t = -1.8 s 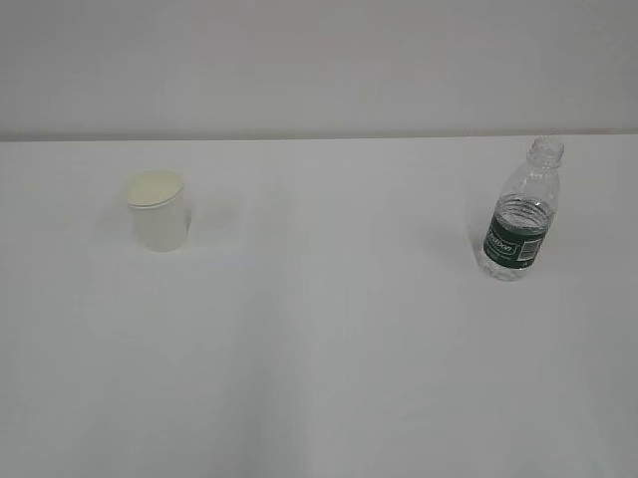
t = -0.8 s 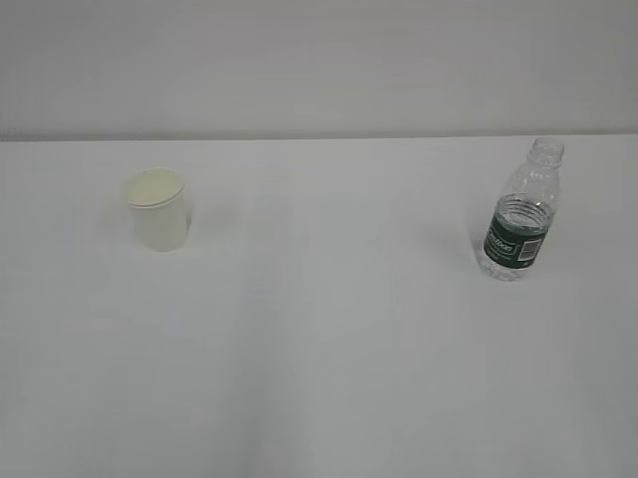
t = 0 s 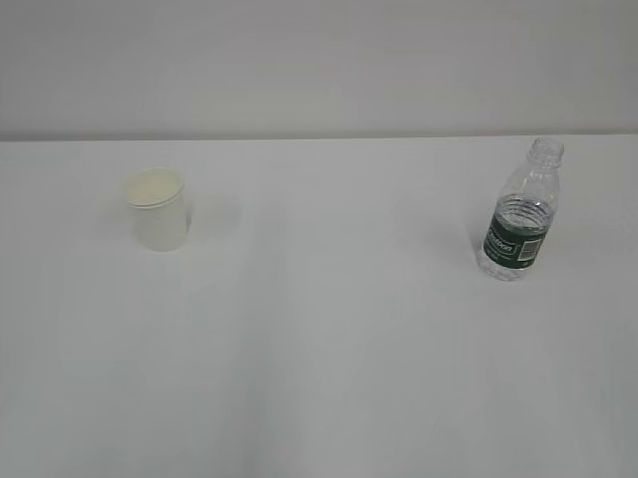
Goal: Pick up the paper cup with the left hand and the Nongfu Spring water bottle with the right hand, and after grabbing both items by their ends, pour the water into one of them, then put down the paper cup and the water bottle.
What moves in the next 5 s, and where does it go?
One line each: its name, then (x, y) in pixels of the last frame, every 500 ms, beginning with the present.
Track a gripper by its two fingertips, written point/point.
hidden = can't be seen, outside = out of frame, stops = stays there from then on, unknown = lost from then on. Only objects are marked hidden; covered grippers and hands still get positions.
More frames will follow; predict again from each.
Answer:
robot's left gripper: outside outside outside outside outside outside outside outside outside/(3, 249) outside/(24, 300) outside/(12, 311)
robot's right gripper: outside outside outside outside outside outside outside outside (614, 253)/outside (586, 288)/outside (581, 299)/(635, 293)

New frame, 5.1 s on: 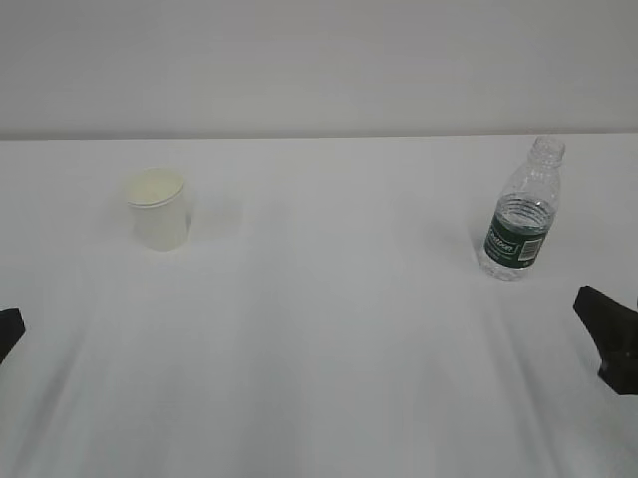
robot's left gripper: outside/(14, 313) (11, 353)/(63, 358) outside/(53, 357) (15, 333)/(67, 335) (55, 296)/(105, 298) (74, 292)/(122, 295) (81, 274)/(128, 277) (83, 283)/(129, 286) stops
robot's right gripper: (581, 304)/(634, 300) (574, 337)/(628, 326) (556, 339)/(615, 325) (567, 332)/(628, 319) (553, 338)/(612, 327) (536, 316)/(592, 306) (516, 305)/(569, 294) (509, 289)/(561, 278) (500, 283)/(551, 273) (491, 278)/(540, 268) (487, 261)/(536, 252)

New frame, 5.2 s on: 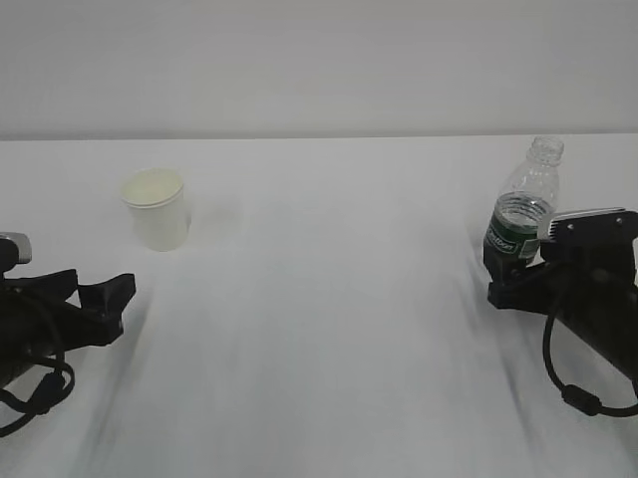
clear water bottle with green label: (520, 211) (515, 207) (514, 207) (514, 207) (513, 207) (513, 207) (513, 207) (512, 205) (512, 204) (508, 195) (504, 183)
robot's left gripper: (84, 278)/(130, 280) (84, 278)/(130, 280) (84, 278)/(130, 280) (84, 277)/(130, 280) (84, 277)/(130, 280) (84, 277)/(130, 281) (84, 277)/(130, 281) (91, 263)/(136, 266) (117, 258)/(160, 261) (121, 256)/(163, 258) (120, 264)/(162, 266)
robot's right gripper: (487, 260)/(536, 252) (483, 231)/(532, 224) (479, 240)/(527, 232) (474, 236)/(521, 228) (470, 233)/(516, 226) (467, 236)/(512, 229) (470, 236)/(509, 230) (470, 236)/(508, 230) (470, 236)/(508, 230) (465, 228)/(502, 220) (461, 209)/(499, 199)

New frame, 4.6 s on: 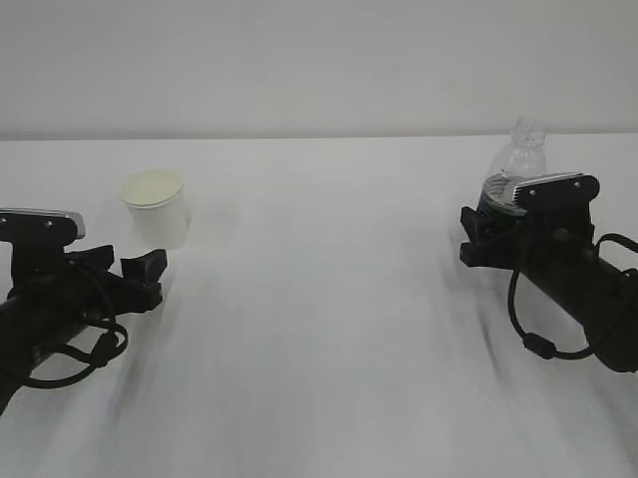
clear water bottle with green label: (506, 192) (503, 179) (500, 180) stops
robot's left gripper: (120, 256)/(162, 258) (124, 263)/(165, 265) (136, 235)/(178, 236) (127, 228)/(170, 228) (132, 231)/(175, 232) (138, 238)/(188, 240) (146, 232)/(195, 234) (139, 230)/(189, 231) (146, 211)/(195, 211) (149, 220)/(196, 220) (149, 213)/(196, 213)
robot's right gripper: (465, 220)/(503, 211) (460, 210)/(497, 200) (458, 211)/(495, 200) stops

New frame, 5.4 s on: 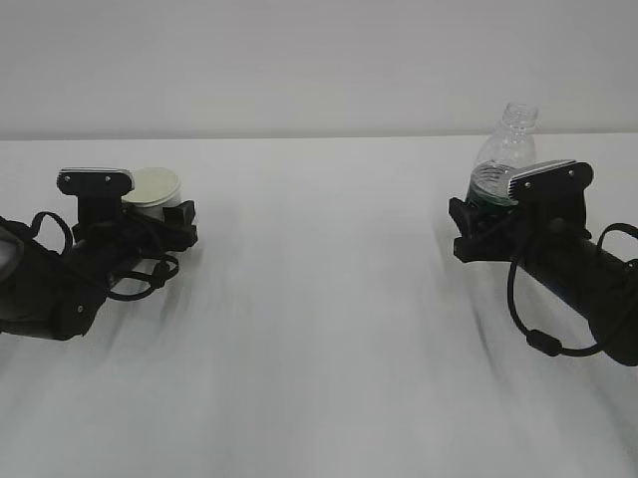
white paper cup: (155, 209) (156, 206) (166, 193) (173, 193) (204, 213) (225, 216) (237, 218) (254, 233) (271, 250) (282, 258) (296, 266)
clear water bottle with green label: (495, 180) (495, 180) (495, 180) (493, 182) (496, 184) (494, 182) (486, 174) (480, 170) (475, 169) (472, 171) (466, 180)
robot's left gripper: (152, 209)/(192, 210) (155, 208)/(192, 208) (169, 191)/(204, 195) (175, 194)/(209, 200) (222, 215)/(250, 225) (246, 211)/(269, 228) (255, 209)/(276, 231) (279, 232)/(298, 257) (293, 248)/(312, 275) (294, 246)/(313, 274) (316, 257)/(334, 292)
robot's right gripper: (454, 212)/(490, 200) (454, 212)/(490, 200) (454, 212)/(490, 200) (452, 212)/(488, 201) (453, 214)/(489, 200) (448, 214)/(484, 199) (435, 211)/(469, 193) (428, 213)/(461, 192) (422, 220)/(453, 198) (426, 219)/(456, 193) (422, 238)/(448, 208)

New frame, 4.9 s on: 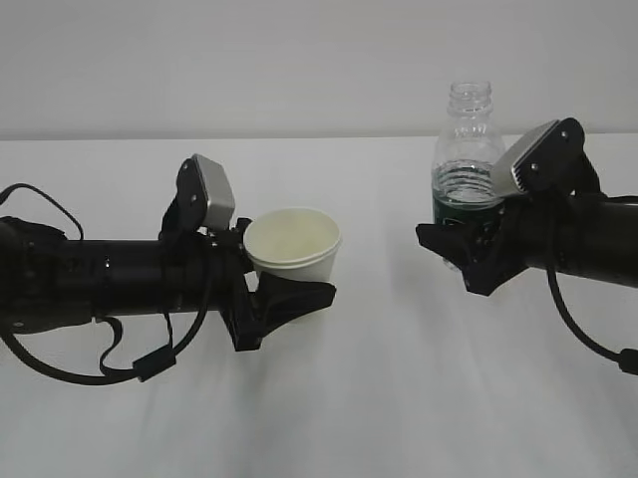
white paper cup: (293, 265) (309, 274) (328, 286) (330, 284) (332, 281) (339, 286) (346, 292) (352, 295) (356, 298) stops
clear water bottle with green label: (468, 179) (460, 185) (449, 184) (447, 185) (446, 185) (445, 189) (445, 195) (446, 199) (446, 202) (447, 197) (446, 184)
robot's left gripper: (314, 257)/(331, 291) (330, 265)/(348, 302) (348, 277)/(365, 317) (351, 273)/(368, 313) (353, 270)/(370, 311) (357, 275)/(372, 317) (370, 284)/(385, 329) (374, 285)/(390, 331) (378, 288)/(395, 334) stops
robot's right gripper: (422, 236)/(449, 207) (420, 244)/(444, 210) (418, 246)/(439, 205) (421, 252)/(437, 208) (428, 237)/(439, 190) (430, 238)/(437, 189) (432, 239)/(435, 188) (434, 238)/(434, 187) (436, 238)/(432, 186) (437, 227)/(433, 176) (434, 208)/(431, 156)

